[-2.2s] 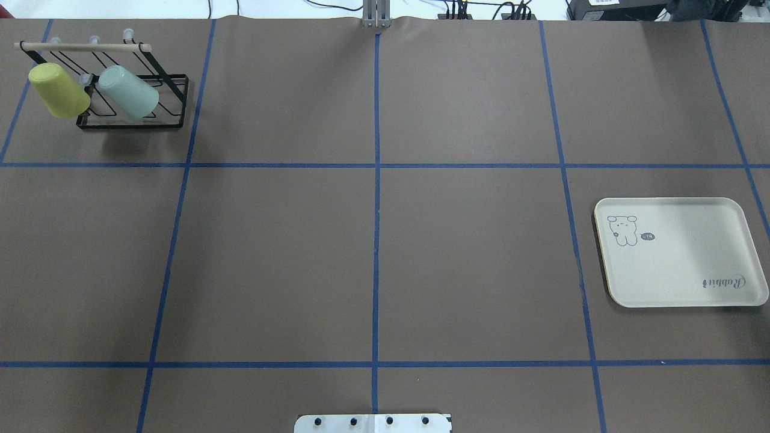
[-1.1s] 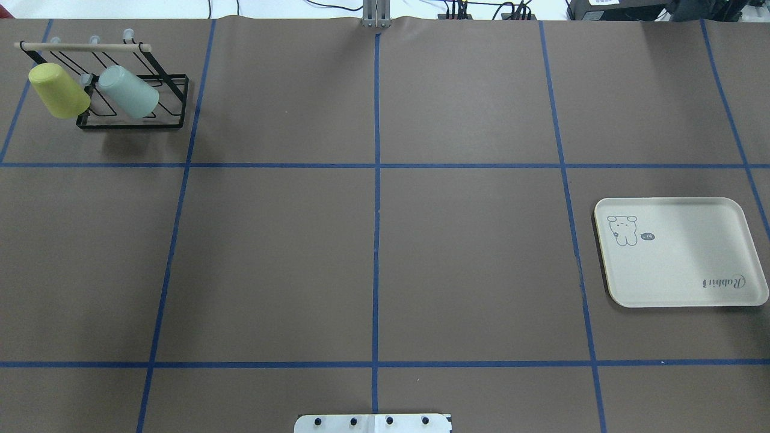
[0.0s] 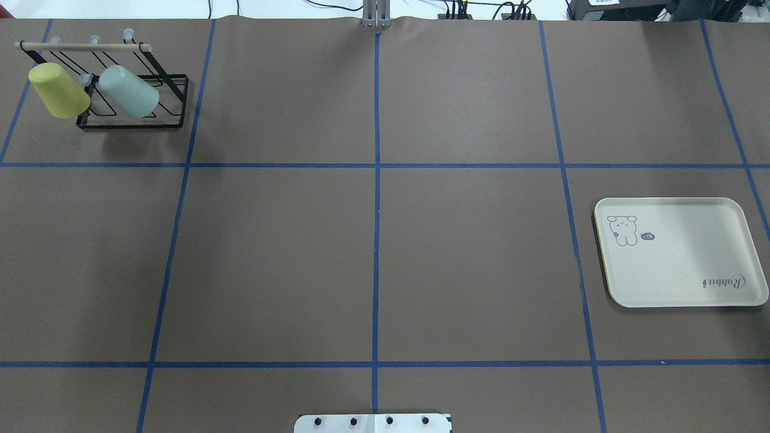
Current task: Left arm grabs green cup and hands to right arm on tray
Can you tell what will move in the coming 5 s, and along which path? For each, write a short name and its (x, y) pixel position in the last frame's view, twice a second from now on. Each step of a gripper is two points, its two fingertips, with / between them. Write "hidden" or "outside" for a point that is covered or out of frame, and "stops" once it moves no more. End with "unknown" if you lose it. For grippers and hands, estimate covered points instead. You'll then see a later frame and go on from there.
robot's left gripper: outside outside (6, 64)/(50, 75) (66, 63)/(106, 75) (100, 72)/(131, 85) (103, 73)/(130, 87) (96, 68)/(124, 82) (97, 67)/(125, 80) (101, 67)/(129, 80) (104, 72)/(132, 86) (109, 76)/(134, 89)

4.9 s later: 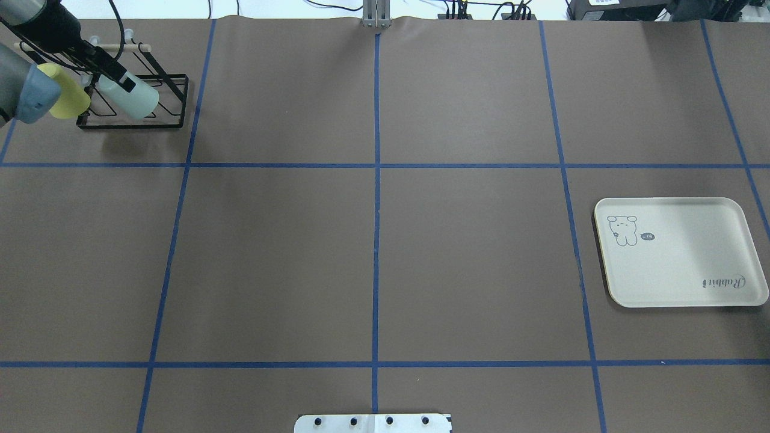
pale green cup: (129, 91) (129, 91) (128, 92) (125, 91) (111, 78) (97, 65) (103, 48) (139, 44) (197, 66) (255, 104) (291, 138)
robot's left gripper: (108, 76)/(134, 88) (109, 78)/(133, 90) (109, 79)/(132, 91) (110, 78)/(129, 87) (99, 63)/(119, 72) (80, 58)/(101, 65) (67, 32)/(93, 36) (117, 40)/(144, 36) (173, 63)/(194, 48) (235, 111)/(253, 87) (266, 145)/(286, 122)
robot's right gripper: outside outside outside outside outside outside outside outside (733, 142)/(765, 149) (705, 119)/(730, 135) (622, 108)/(640, 135)

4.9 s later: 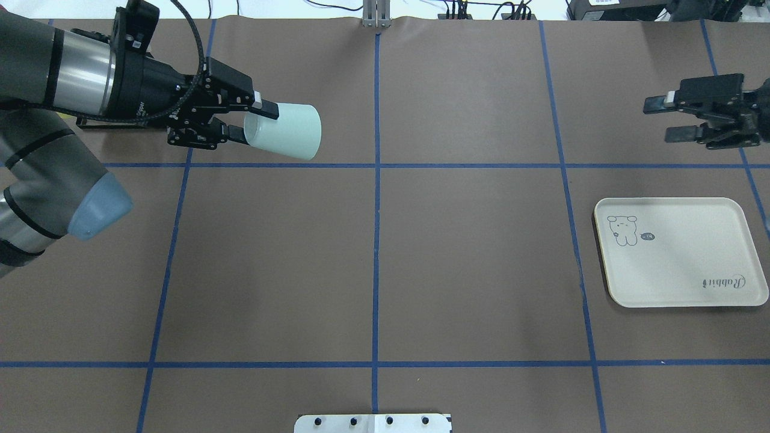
pale green cup: (283, 130) (316, 164) (336, 183) (362, 171) (380, 153) (392, 174) (404, 193) (410, 207) (415, 212) stops
robot's left gripper: (258, 136)/(277, 112) (290, 173)/(308, 148) (306, 193)/(322, 167) (333, 182)/(350, 147) (350, 170)/(365, 127) (360, 189)/(377, 148) (372, 208)/(390, 168) (378, 220)/(397, 182) (382, 223)/(402, 185) stops
robot's right gripper: (646, 108)/(666, 133) (556, 107)/(571, 137) (499, 134)/(503, 165) (480, 151)/(470, 186) (475, 171)/(453, 206) (482, 168)/(453, 204) (483, 157)/(452, 195) (478, 150)/(447, 190) (475, 149)/(444, 189) (471, 153)/(442, 192) (442, 169)/(432, 187)

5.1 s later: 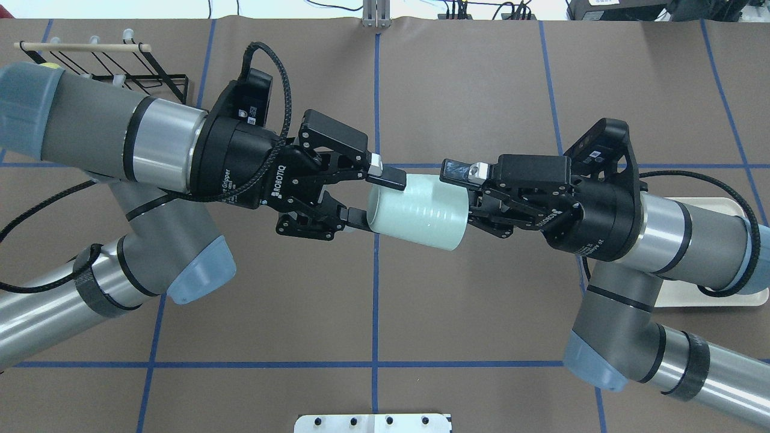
pale green cup: (419, 210) (421, 206) (430, 192) (456, 161) (514, 128) (569, 131) (625, 152) (678, 172) (721, 181) (723, 186) (716, 193)
robot's left gripper: (385, 222)/(405, 184) (387, 222)/(409, 178) (376, 220)/(404, 167) (362, 220)/(389, 170) (341, 210)/(374, 166) (299, 163)/(339, 125) (225, 117)/(265, 93) (118, 95)/(161, 95) outside/(28, 114) outside outside
robot's right gripper: (441, 169)/(431, 187) (433, 175)/(429, 183) (440, 174)/(439, 176) (458, 138)/(458, 141) (506, 100)/(507, 102) (550, 91)/(552, 93) (591, 130)/(593, 131) (648, 164)/(651, 164) (692, 177)/(695, 176) (700, 186)/(703, 185) (695, 191)/(697, 191)

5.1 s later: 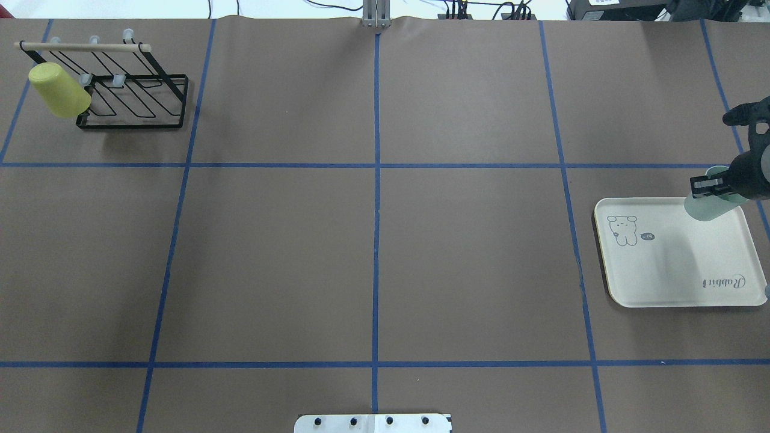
pale green cup: (715, 194) (692, 209) (682, 223) stops
robot's right gripper: (693, 193)/(695, 192) (668, 206)/(671, 206) (663, 217)/(672, 217) (657, 217)/(690, 217) (711, 198)/(760, 193) outside outside outside outside outside outside

